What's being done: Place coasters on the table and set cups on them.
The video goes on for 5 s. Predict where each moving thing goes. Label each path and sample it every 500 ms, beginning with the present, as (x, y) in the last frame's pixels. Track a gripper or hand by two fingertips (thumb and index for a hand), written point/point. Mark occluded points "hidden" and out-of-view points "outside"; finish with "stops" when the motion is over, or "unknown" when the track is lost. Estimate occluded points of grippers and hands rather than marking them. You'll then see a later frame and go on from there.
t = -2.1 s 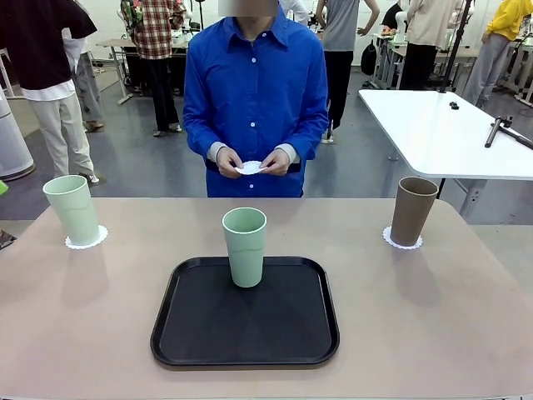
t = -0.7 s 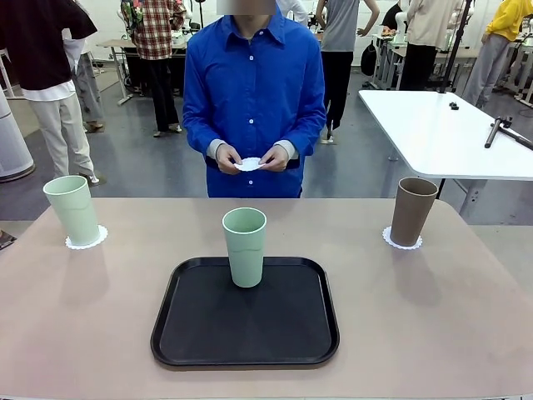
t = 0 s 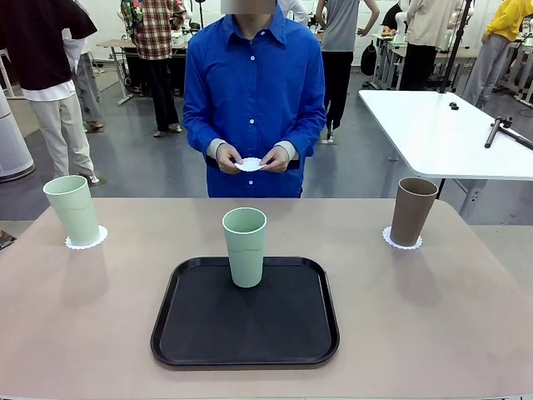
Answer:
white scalloped coaster: (250, 164) (253, 166) (256, 167) (252, 216) (249, 230) stops
hand on the left: (242, 162)/(241, 170) (244, 162)/(242, 170) (246, 160)/(242, 168) (242, 164)/(244, 173) (242, 163)/(243, 173) (237, 165)/(239, 173) (233, 166)/(236, 174) (237, 166)/(240, 174) (241, 178)/(242, 184) outside outside
hand on the right: (261, 163)/(261, 169) (265, 165)/(263, 171) (271, 168)/(266, 172) (264, 212)/(266, 220) (259, 195)/(264, 217) outside outside outside outside outside outside
robot's right gripper: outside outside outside outside outside outside outside outside outside outside (510, 123)/(503, 113)

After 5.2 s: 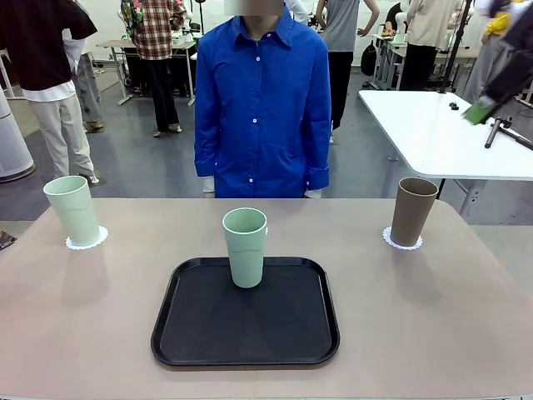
robot's right gripper: (472, 122)/(462, 123) (391, 160)/(380, 175) (358, 203)/(348, 220) (355, 216)/(347, 231) (352, 211)/(343, 227) (323, 184)/(309, 199) (323, 184)/(309, 199) (322, 183)/(308, 199) (322, 183)/(309, 199) (317, 178)/(310, 197) (313, 196)/(315, 222)

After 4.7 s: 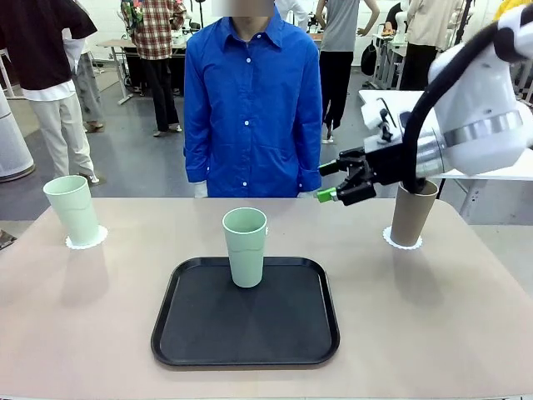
robot's right gripper: (320, 173)/(317, 196) (296, 214)/(300, 240) (276, 228)/(281, 254) (278, 227)/(282, 254) (275, 232)/(280, 258) (268, 236)/(272, 263) (261, 240)/(265, 265) (254, 241)/(258, 264) (251, 243)/(255, 264) (242, 244)/(247, 264) (236, 248)/(243, 268)

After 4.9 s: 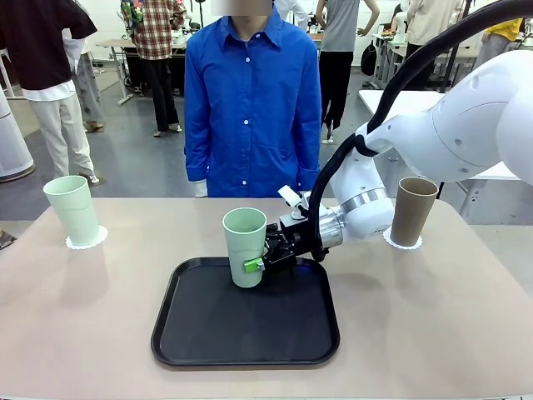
light green cup: (245, 247) (246, 234) (247, 222) (248, 210) (249, 183) (251, 157) (250, 155) (250, 155) (249, 169) (247, 181) (246, 190)
robot's right gripper: (237, 247)/(244, 267) (230, 251)/(236, 267) (229, 255)/(232, 265) (236, 216)/(240, 234) (245, 182)/(247, 196) (242, 164)/(242, 174) (241, 162)/(240, 171) (241, 162)/(241, 171) (239, 175)/(241, 187) (238, 187)/(239, 199) (236, 195)/(237, 206)

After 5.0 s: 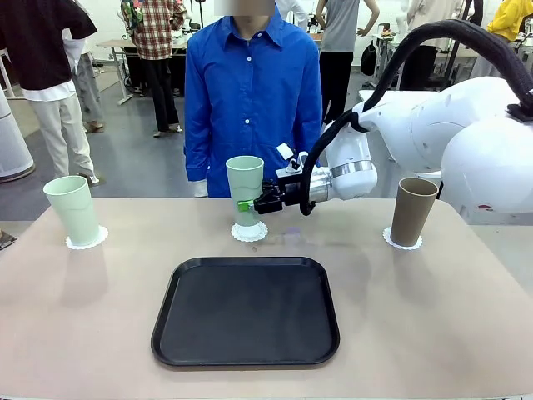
light green cup: (246, 190) (247, 198) (248, 202) stops
robot's right gripper: (236, 195)/(237, 206) (238, 203)/(240, 214) (239, 207)/(242, 219) (237, 205)/(241, 216) (236, 206)/(241, 218) (236, 207)/(243, 220) (235, 208)/(243, 223) (237, 206)/(245, 221) (240, 204)/(248, 218) (244, 204)/(253, 218) (249, 202)/(258, 216)

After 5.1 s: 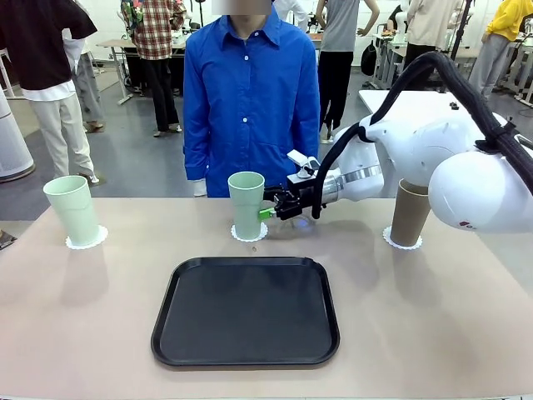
robot's right gripper: (250, 200)/(260, 214) (260, 194)/(270, 207) (277, 182)/(284, 194) (292, 187)/(285, 195) (298, 207)/(273, 208) (303, 206)/(276, 206) (303, 207)/(276, 207) (303, 207)/(276, 207) (339, 205)/(307, 202) (443, 223)/(404, 212) (465, 229)/(425, 216)

